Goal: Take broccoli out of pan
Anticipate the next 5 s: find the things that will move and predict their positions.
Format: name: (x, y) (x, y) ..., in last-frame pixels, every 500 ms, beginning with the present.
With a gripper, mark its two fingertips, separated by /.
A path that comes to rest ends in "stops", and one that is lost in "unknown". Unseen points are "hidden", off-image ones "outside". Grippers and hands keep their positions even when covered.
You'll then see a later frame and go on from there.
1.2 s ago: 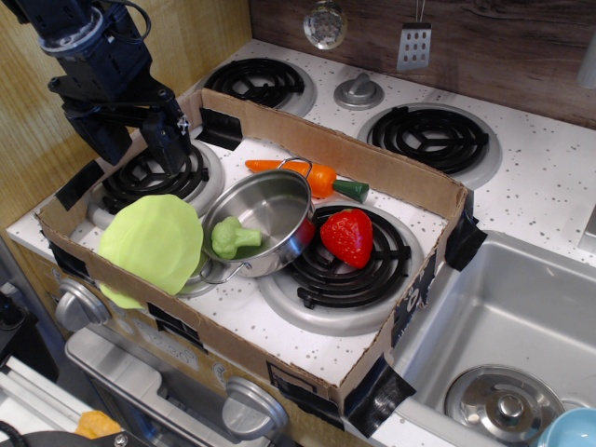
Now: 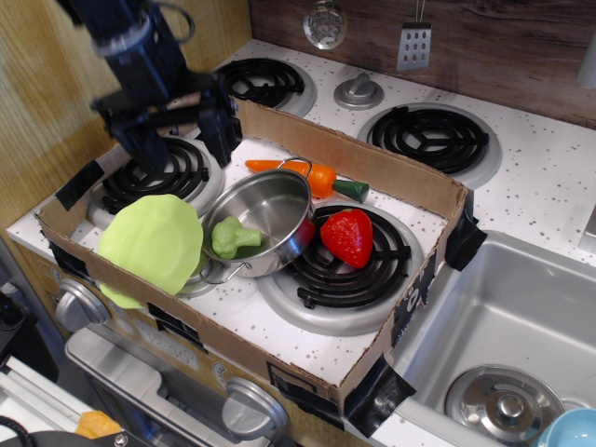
green toy broccoli: (234, 237) (234, 237) (234, 237) (236, 237) (245, 237) (251, 236) (253, 237) (242, 191) (197, 142) (213, 130) (228, 117)
black robot gripper: (156, 175)/(224, 165) (186, 188)/(252, 175) (201, 207)/(264, 191) (212, 226)/(273, 208) (219, 237)/(278, 217) (223, 242)/(278, 223) (228, 244)/(259, 231) (213, 194)/(246, 180) (170, 145)/(202, 135) (189, 129)/(217, 126) (209, 114)/(232, 117)

